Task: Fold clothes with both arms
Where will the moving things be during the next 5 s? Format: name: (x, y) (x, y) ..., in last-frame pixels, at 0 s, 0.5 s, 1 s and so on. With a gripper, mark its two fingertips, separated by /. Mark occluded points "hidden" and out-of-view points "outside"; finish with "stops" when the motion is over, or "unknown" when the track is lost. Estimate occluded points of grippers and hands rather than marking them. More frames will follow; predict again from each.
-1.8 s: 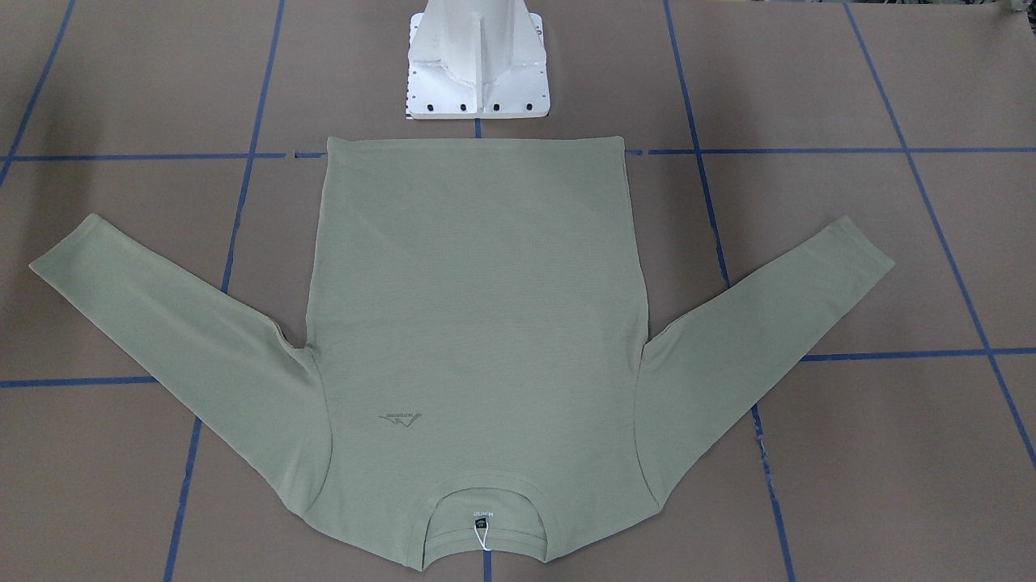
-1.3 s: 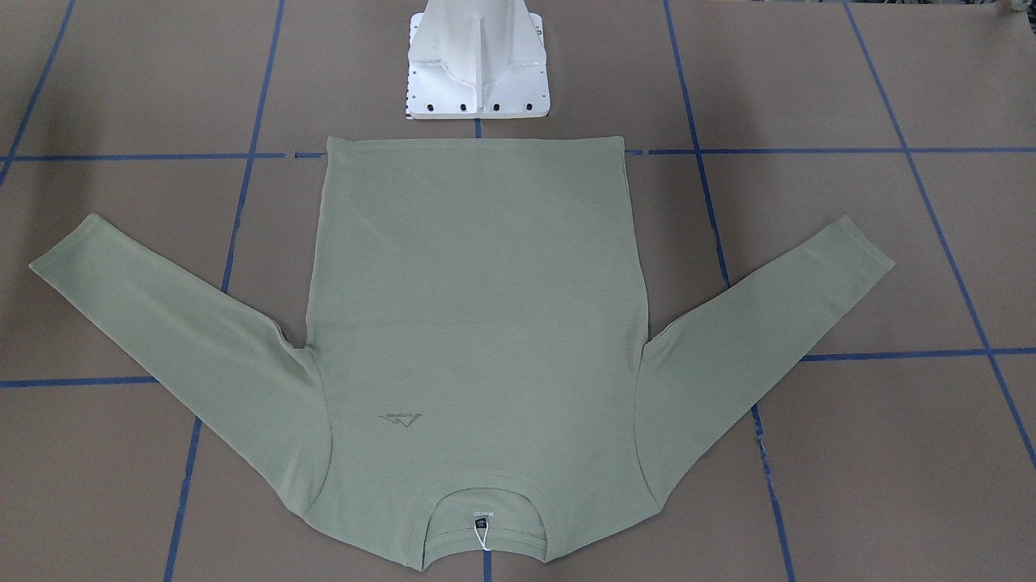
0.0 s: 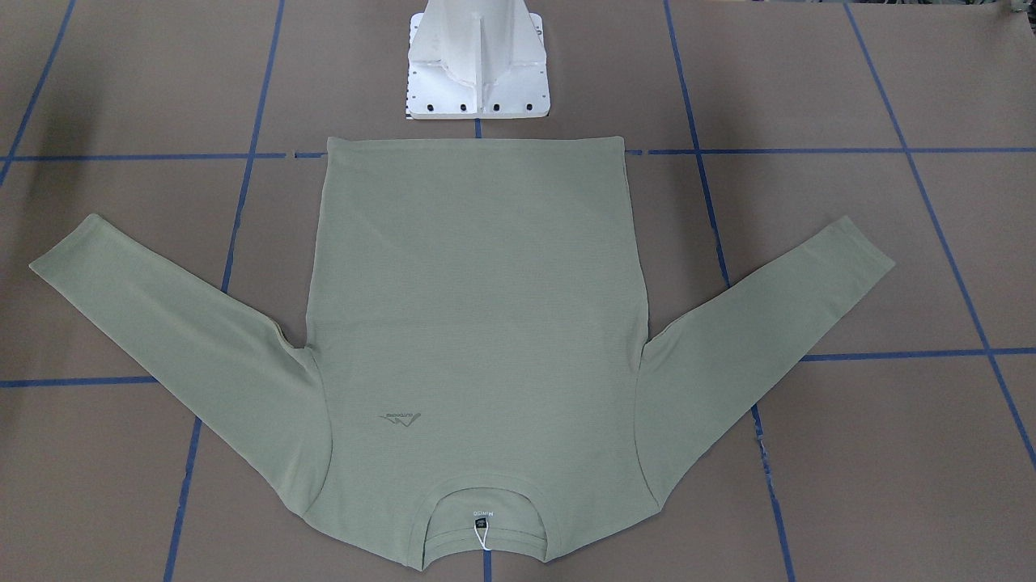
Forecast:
green long-sleeved shirt: (471, 348) (471, 348) (471, 348) (471, 348) (471, 348) (472, 348) (473, 348) (473, 348) (476, 348) (487, 349) (498, 351)
robot's right gripper: outside (32, 256)/outside (60, 275)/(17, 282) (65, 273)/(23, 281) (65, 271)/(28, 279) (62, 269)/(35, 275) (50, 270)/(46, 271) (50, 269)/(50, 269) (56, 263)/(55, 263) (119, 279)/(118, 279) (271, 297)/(270, 297)

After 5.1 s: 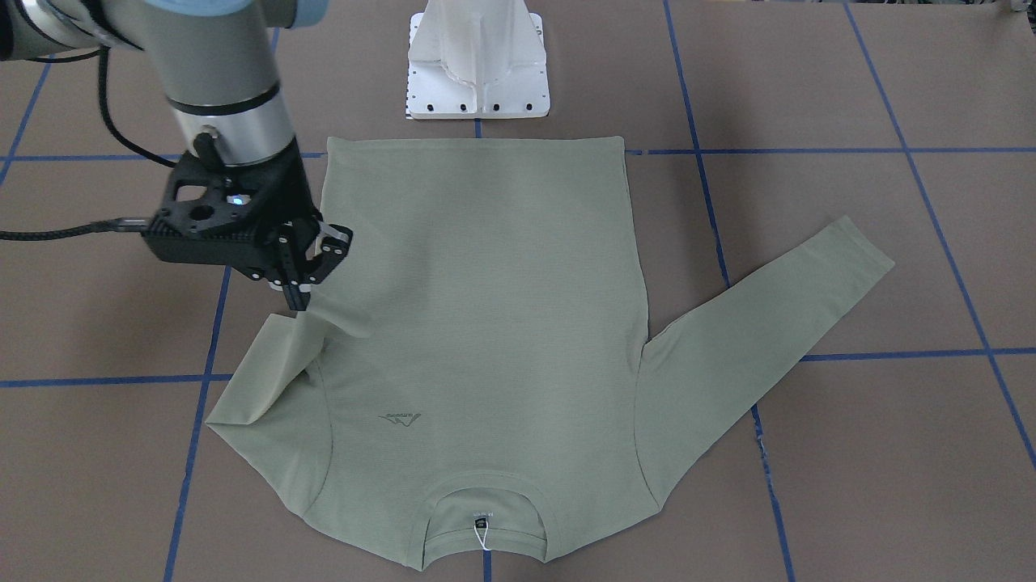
robot's left gripper: outside outside outside outside outside outside outside/(1009, 168) (962, 214)/(900, 185) (888, 221)/(836, 197) (864, 228)/(815, 206) (863, 232)/(823, 215)
robot's right gripper: (301, 305)/(299, 305) (491, 325)/(490, 325) (595, 320)/(594, 320) (633, 308)/(632, 308) (652, 314)/(625, 311) (661, 335)/(583, 323) (494, 381)/(406, 379) (194, 380)/(97, 400) (27, 312)/outside (8, 291)/outside (7, 289)/outside

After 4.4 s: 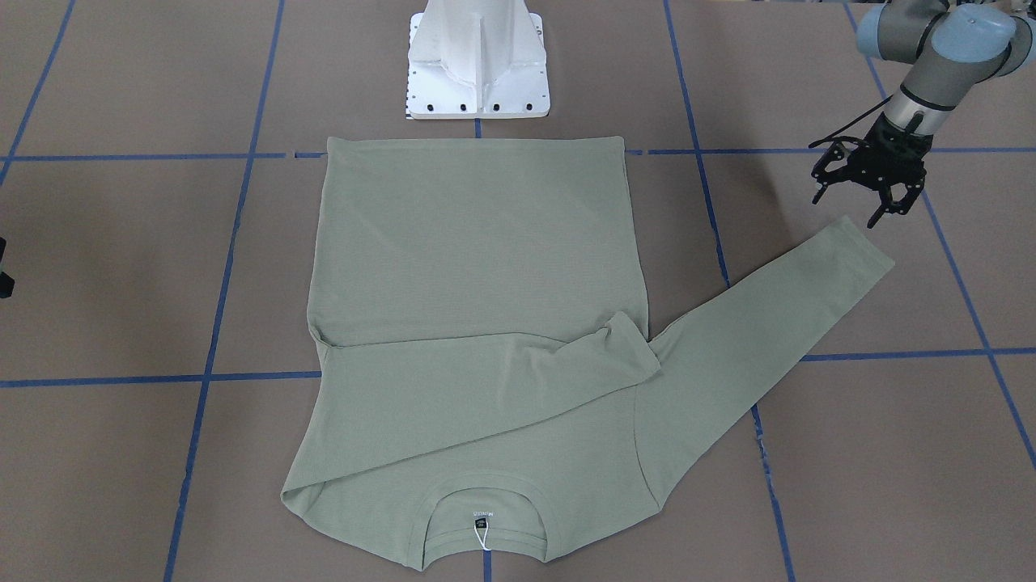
green long-sleeved shirt: (518, 349) (518, 349) (518, 349) (518, 349) (516, 350) (513, 351) (503, 351) (493, 352) (484, 352) stops
robot's left gripper: (865, 227)/(815, 204) (865, 231)/(820, 213) (858, 232)/(829, 220) (854, 232)/(831, 223) (846, 232)/(845, 231) (825, 244)/(824, 243) (747, 310)/(745, 309) (596, 360)/(595, 360) (436, 360)/(435, 359) (383, 311)/(382, 310) (373, 292)/(372, 292)

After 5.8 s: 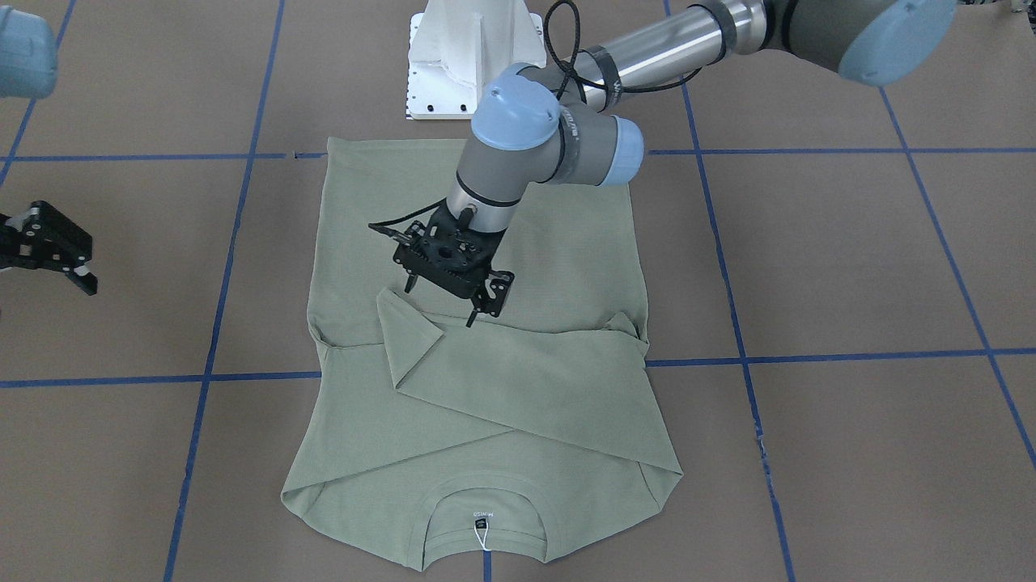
robot's left gripper: (466, 322)/(412, 290) (632, 339)/(575, 303) (713, 335)/(657, 292) stops
robot's right gripper: (91, 290)/(1, 319) (271, 304)/(194, 332) (379, 324)/(311, 341) (441, 343)/(388, 351) (452, 341)/(411, 347) (452, 337)/(419, 342) (446, 338)/(424, 341) (440, 339)/(428, 341) (422, 348)/(421, 348) (354, 368)/(353, 369) (328, 369)/(322, 371)

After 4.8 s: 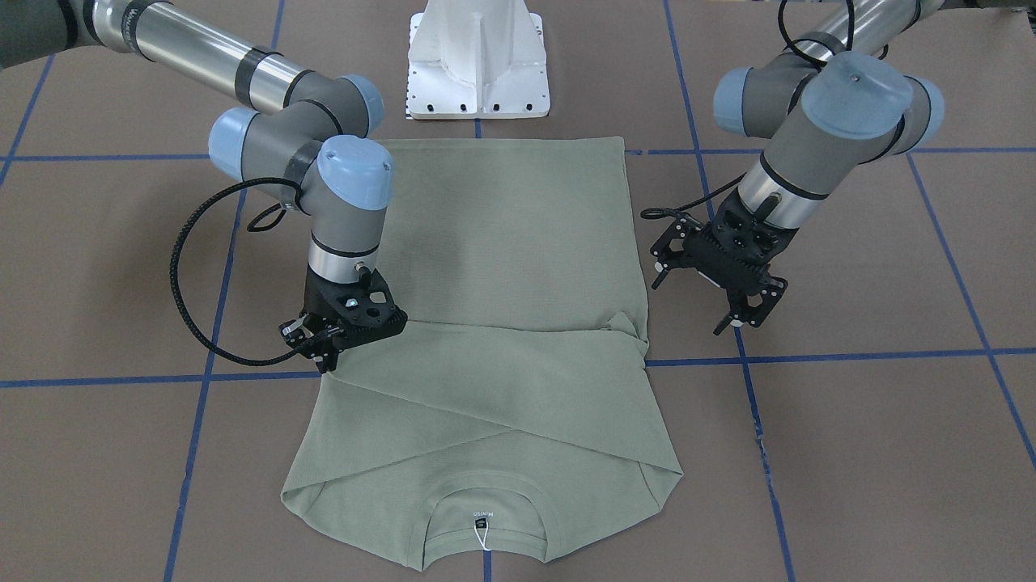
robot's left gripper: (714, 330)/(658, 288) (713, 328)/(656, 287) (678, 270)/(618, 242) (632, 190)/(580, 173) (604, 157)/(575, 154) (621, 145)/(596, 145) (631, 141)/(606, 142) (632, 141)/(607, 142) (628, 142)/(605, 143) (623, 143)/(600, 144) (616, 144)/(601, 145)
robot's right gripper: (329, 369)/(325, 370) (353, 363)/(320, 374) (364, 294)/(300, 309) (332, 196)/(277, 201) (321, 155)/(282, 155) (325, 146)/(287, 145) stops

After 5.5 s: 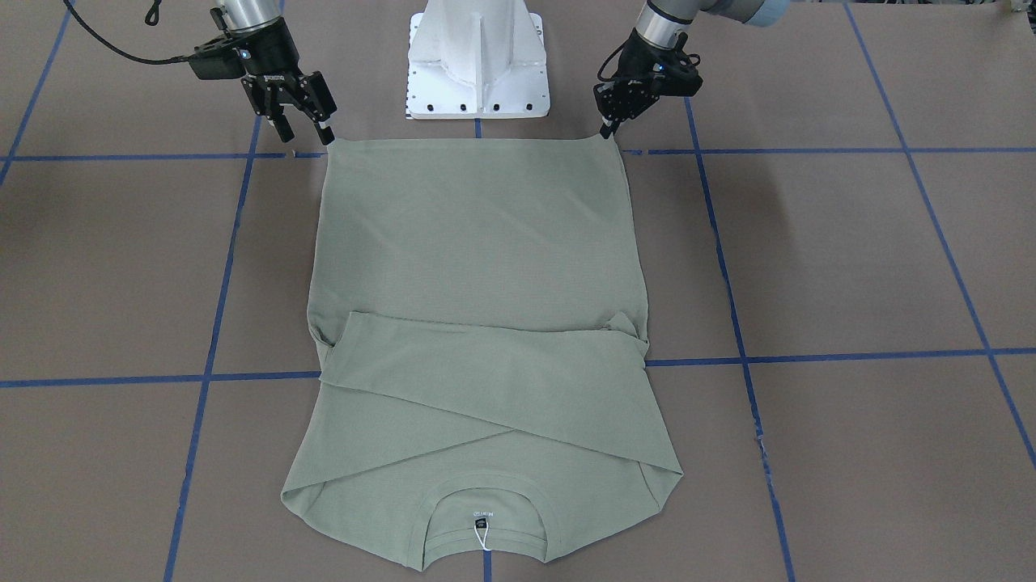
green long-sleeved shirt: (481, 351) (479, 351) (479, 350) (479, 350) (479, 349) (479, 349) (479, 349) (479, 347) (476, 338) (473, 329) (471, 323)
robot's left gripper: (605, 139)/(604, 139) (592, 122)/(591, 122) (584, 117)/(584, 117) (582, 116)/(581, 116) (582, 116)/(581, 116) (582, 116)/(581, 116) (581, 116)/(580, 116) (580, 114)/(579, 114) (585, 58)/(584, 58) (585, 68)/(583, 68) (599, 170)/(597, 170)
robot's right gripper: (329, 146)/(292, 144) (343, 140)/(313, 135) (354, 144)/(323, 136) (351, 154)/(320, 146) (349, 159)/(322, 152) (348, 158)/(331, 154) (349, 152)/(339, 150) (345, 146)/(344, 146) (316, 75)/(316, 75) (314, 72)/(313, 72) (306, 171)/(305, 171)

